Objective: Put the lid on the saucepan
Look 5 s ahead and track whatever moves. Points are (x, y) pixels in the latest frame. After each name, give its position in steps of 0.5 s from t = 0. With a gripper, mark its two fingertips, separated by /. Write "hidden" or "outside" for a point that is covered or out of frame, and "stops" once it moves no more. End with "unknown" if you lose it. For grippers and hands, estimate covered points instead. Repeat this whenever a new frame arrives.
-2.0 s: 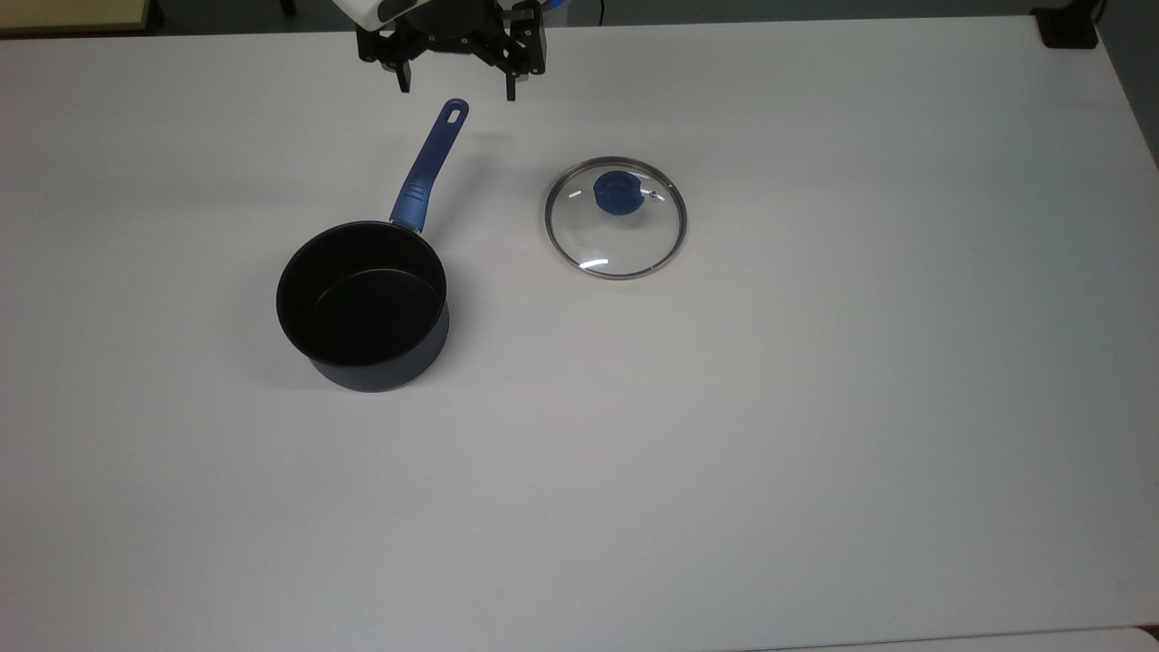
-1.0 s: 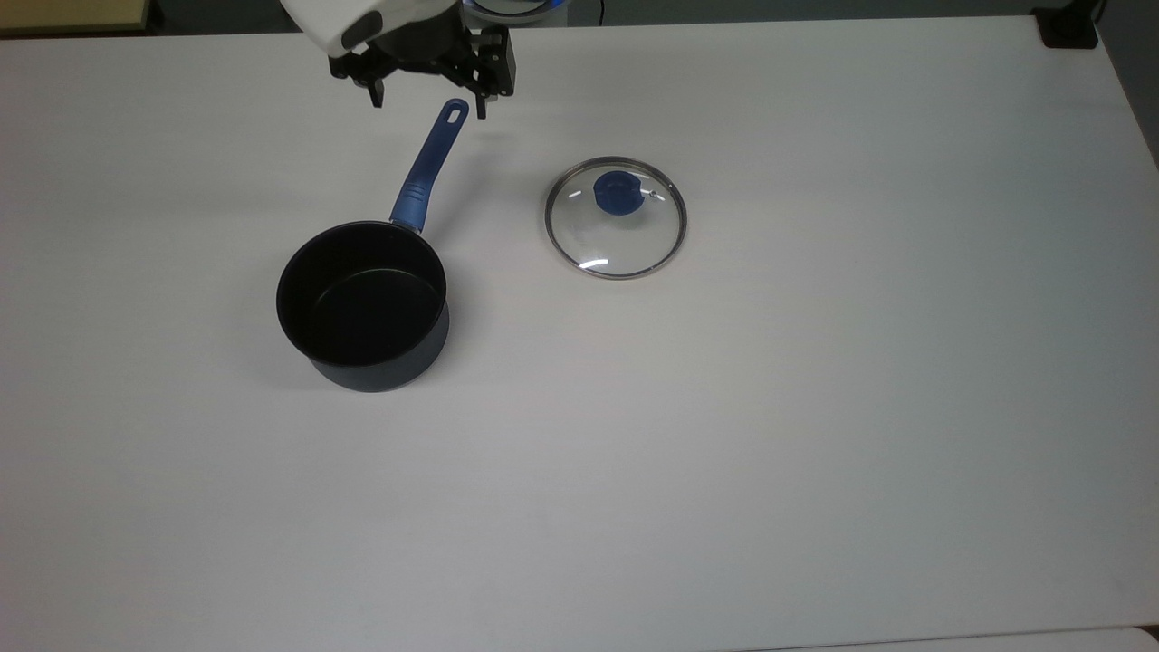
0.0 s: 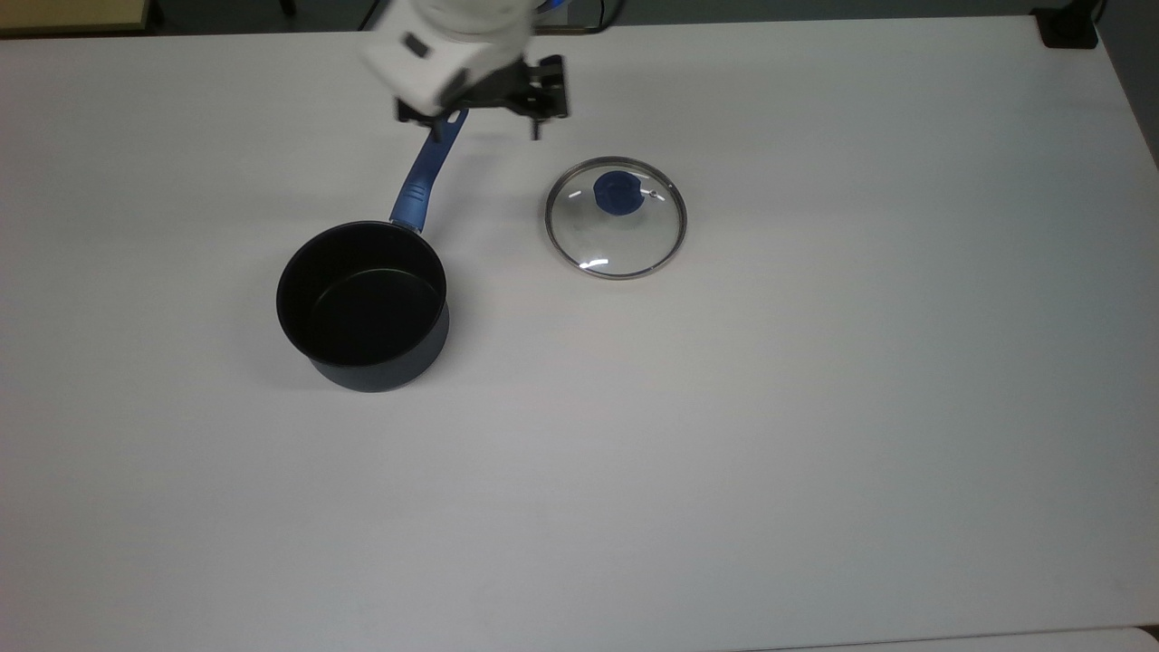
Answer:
gripper: (441, 134)/(531, 131) (541, 148)/(623, 133) (591, 201)/(665, 181) (610, 208)/(679, 186) (610, 208)/(675, 186) (613, 207)/(656, 193) (612, 207)/(653, 193) (587, 205)/(656, 184) (587, 169)/(655, 148) (597, 183)/(661, 166) (604, 186)/(655, 173)

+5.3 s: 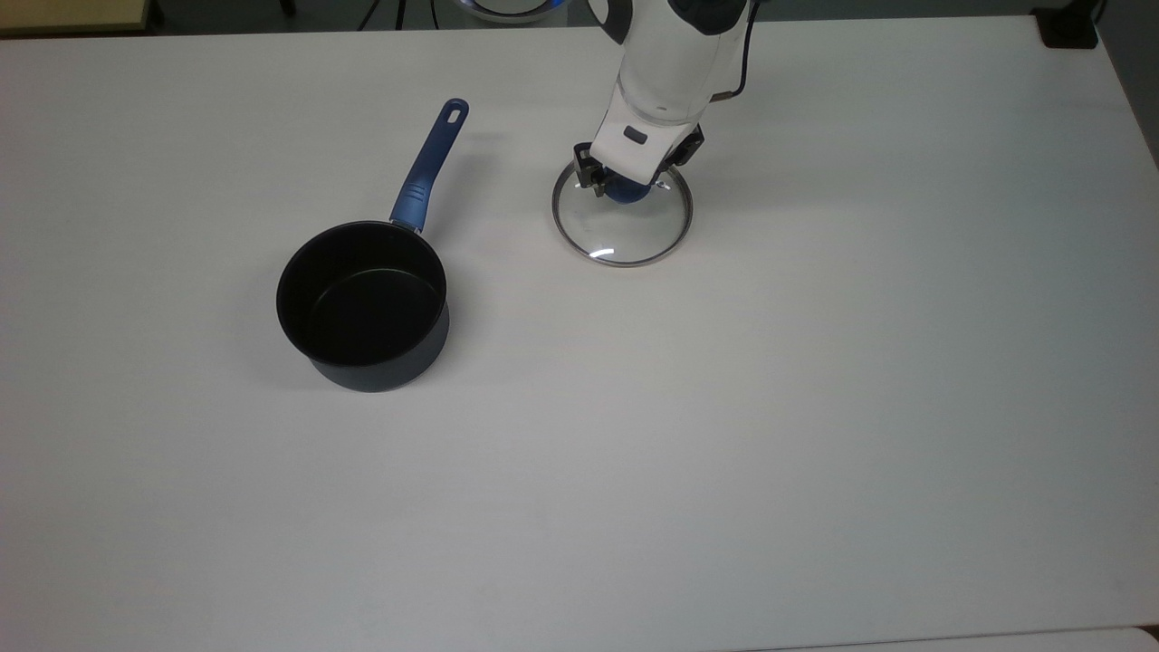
glass lid with blue knob: (623, 206) (618, 210) (624, 206) (600, 198) (508, 208) (398, 242) (366, 271) (361, 284) (359, 290) stops
gripper: (606, 186)/(652, 175) (600, 189)/(647, 178) (606, 185)/(656, 175) (574, 172)/(631, 164) (472, 179)/(534, 174) (367, 210)/(428, 211) (334, 243)/(394, 245) (328, 259)/(387, 263) (329, 262)/(388, 265) (330, 268)/(389, 272) (331, 271)/(390, 274)

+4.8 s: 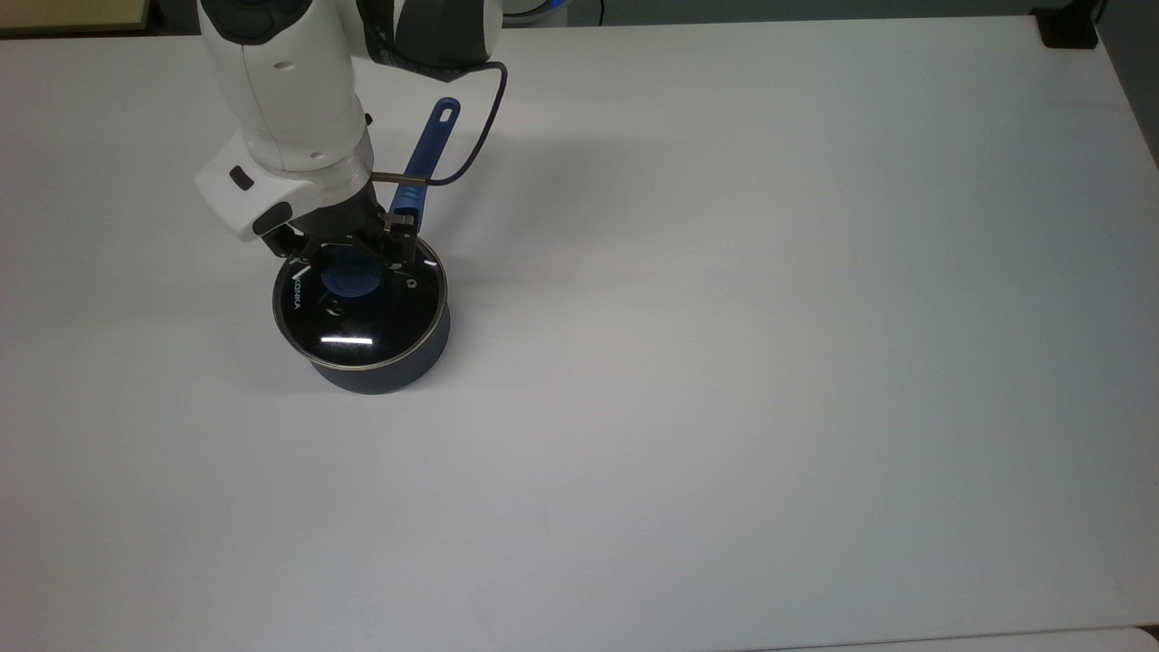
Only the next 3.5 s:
glass lid with blue knob: (359, 297) (357, 297) (355, 297) (355, 297) (359, 298) (382, 303) stops
gripper: (330, 271)/(389, 274) (328, 270)/(387, 274) (315, 265)/(399, 273) (316, 265)/(402, 273) (330, 266)/(415, 273) (358, 270)/(443, 276) (361, 269)/(445, 275) (364, 225)/(450, 228)

